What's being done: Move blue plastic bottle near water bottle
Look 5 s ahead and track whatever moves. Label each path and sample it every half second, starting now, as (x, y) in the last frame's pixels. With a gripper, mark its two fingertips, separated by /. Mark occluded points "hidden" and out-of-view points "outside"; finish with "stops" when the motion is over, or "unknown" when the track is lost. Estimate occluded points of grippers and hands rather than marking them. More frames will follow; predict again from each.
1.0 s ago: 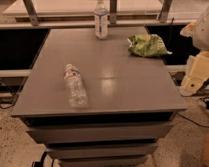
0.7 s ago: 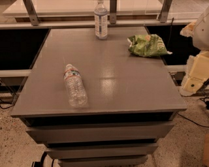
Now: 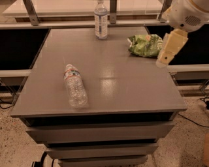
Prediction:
robot gripper: (160, 65)/(163, 16) (143, 50)/(156, 9) (130, 42)/(148, 8) (119, 36)/(138, 8) (111, 32)/(130, 8) (103, 29)/(121, 7) (95, 27)/(112, 7) (91, 26)/(106, 8) (88, 25)/(100, 10) (89, 23)/(98, 11) (91, 21)/(97, 12)

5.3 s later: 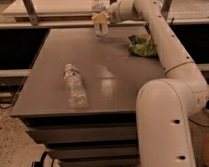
clear plastic bottle with blue and white label: (100, 17) (108, 12) (113, 16) (114, 23) (110, 32) (107, 35) (99, 40) (98, 46) (99, 55) (97, 63) (96, 66)
robot gripper: (93, 20)/(96, 12) (101, 15)/(103, 8) (105, 19)/(107, 11) (105, 27)/(107, 19) (102, 37)/(104, 27) (98, 40)/(101, 31) (89, 46)/(93, 37) (88, 53)/(92, 43) (90, 63)/(93, 51) (91, 79)/(98, 55) (92, 87)/(101, 53)

